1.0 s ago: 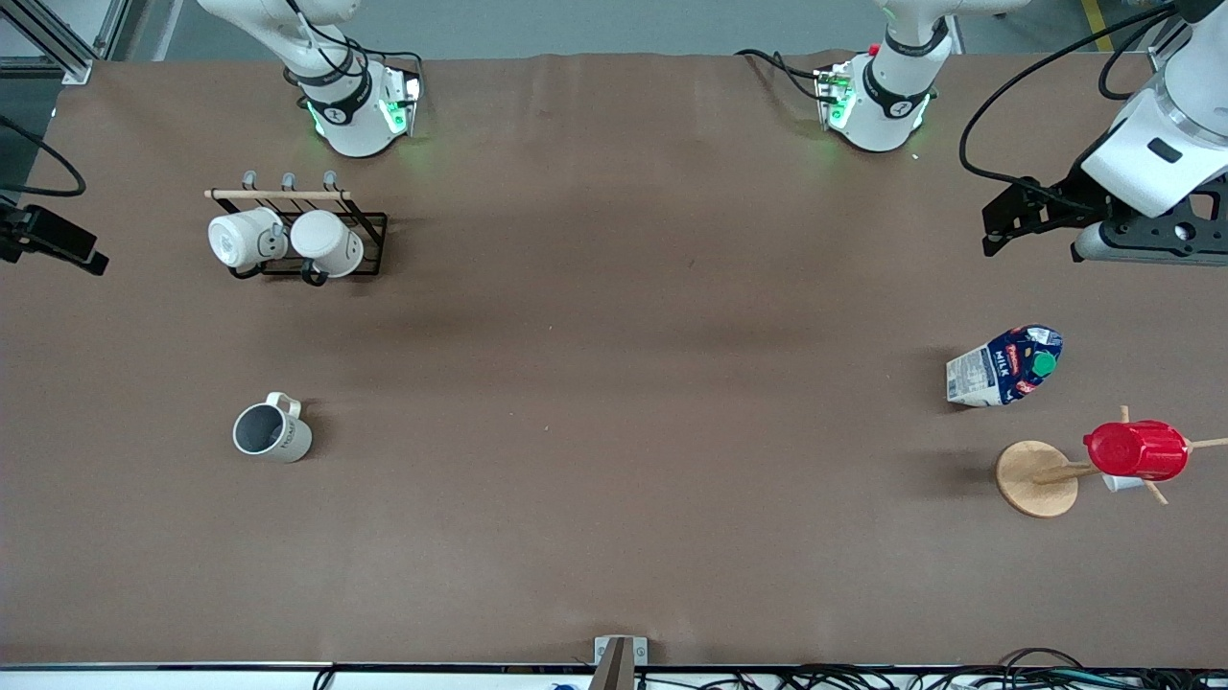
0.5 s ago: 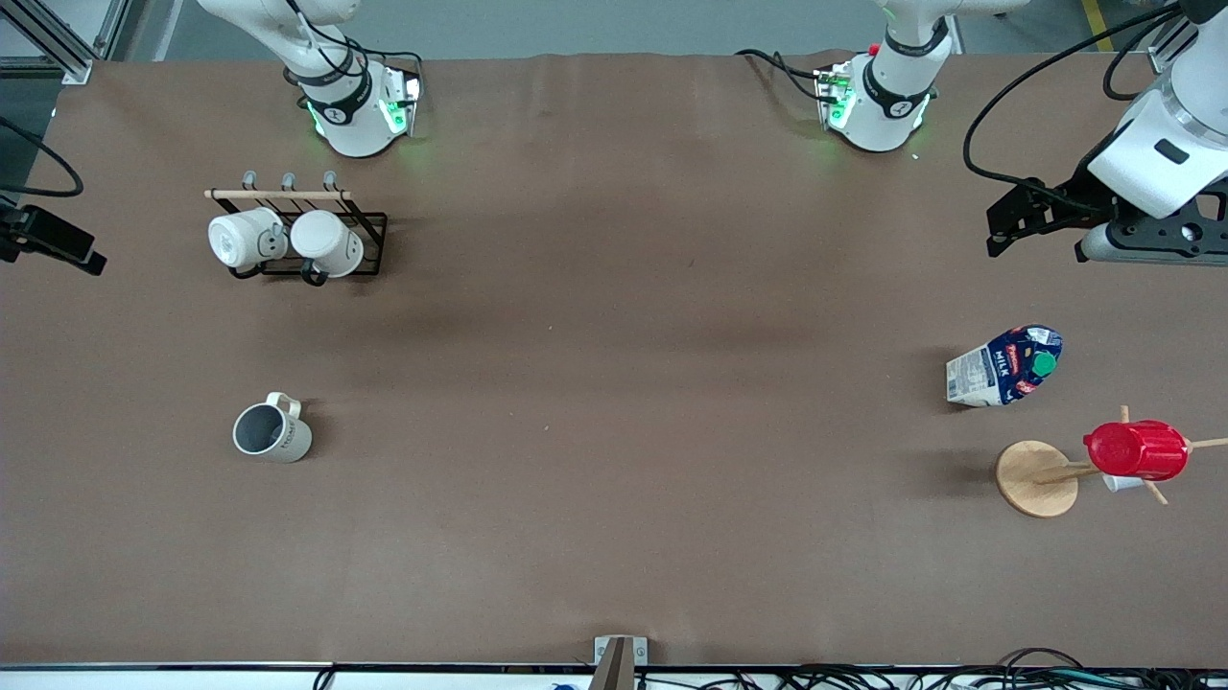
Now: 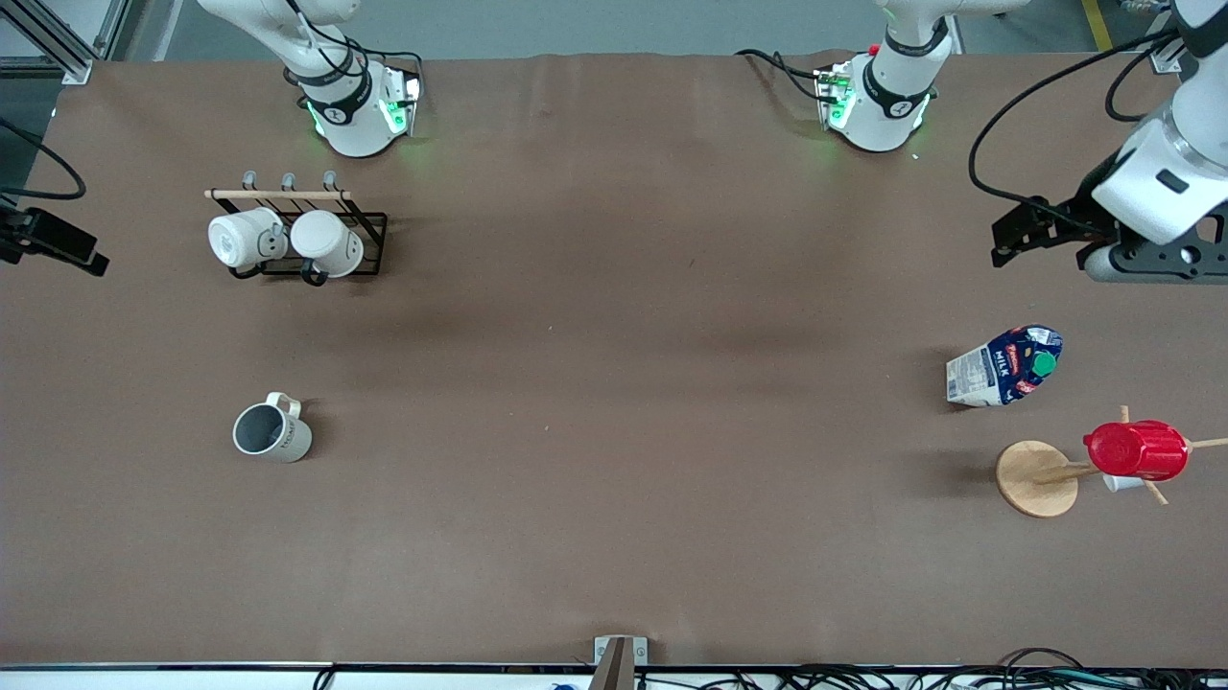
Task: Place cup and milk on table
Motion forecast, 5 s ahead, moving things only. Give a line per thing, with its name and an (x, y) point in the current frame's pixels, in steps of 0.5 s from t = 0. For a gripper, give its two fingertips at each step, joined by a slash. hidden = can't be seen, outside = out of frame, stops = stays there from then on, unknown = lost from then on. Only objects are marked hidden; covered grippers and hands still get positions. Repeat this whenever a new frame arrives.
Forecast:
grey mug: (272, 429) (272, 429) (272, 429) (272, 429) (273, 428) (297, 421) (373, 403) (493, 372) (560, 362) (573, 362) (583, 362)
blue and white milk carton: (1002, 366) (1002, 366) (1002, 366) (1002, 366) (1002, 366) (1003, 366) (1010, 362) (1002, 337) (911, 326) hidden hidden
robot's left gripper: (997, 261)/(1075, 264) (1017, 328)/(1085, 326) (1025, 359)/(1088, 357) (1006, 377)/(1064, 375) (996, 383)/(1052, 380) (998, 385)/(1037, 383) (1020, 389)/(1028, 389) (1021, 357)/(1030, 358) (898, 343)/(905, 344) (781, 337)/(788, 338) (722, 362)/(728, 362)
robot's right gripper: (24, 257)/(103, 268) (112, 373)/(179, 378) (186, 432)/(243, 429) (219, 437)/(267, 430) (247, 437)/(253, 436) (253, 428)/(255, 427) (344, 409)/(346, 409) (473, 371)/(475, 370) (539, 365)/(542, 365) (565, 364)/(567, 363) (541, 371)/(562, 369)

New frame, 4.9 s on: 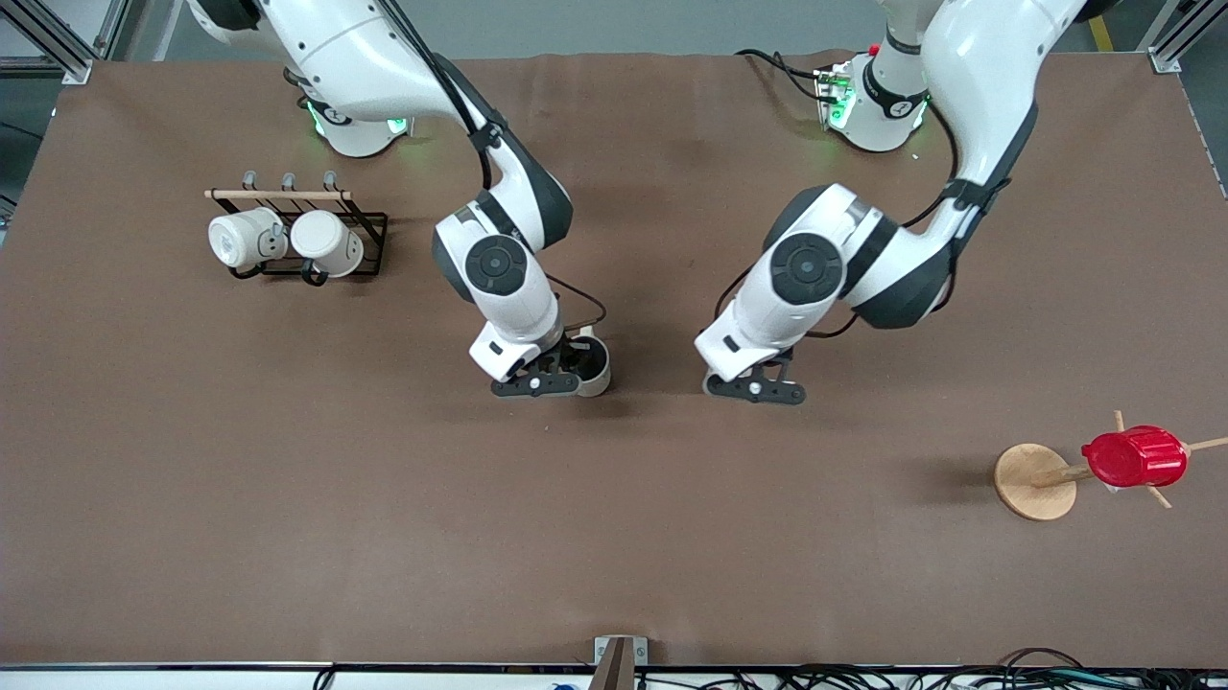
robot's left gripper: (728, 360)/(734, 361) (692, 364)/(698, 364) (643, 350)/(649, 351) (638, 355)/(644, 355) (643, 365)/(650, 365) (634, 376)/(673, 376) (662, 360)/(726, 357) (783, 351)/(852, 348) (926, 296)/(1001, 297) (987, 277)/(1066, 284) (1009, 269)/(1088, 277)
robot's right gripper: (550, 371)/(566, 369) (308, 357)/(372, 367) (28, 286)/(100, 304) outside/(62, 265) outside/(69, 265) outside/(70, 264) outside/(74, 263) outside/(76, 264) outside/(74, 270) outside/(71, 273) outside/(65, 279)

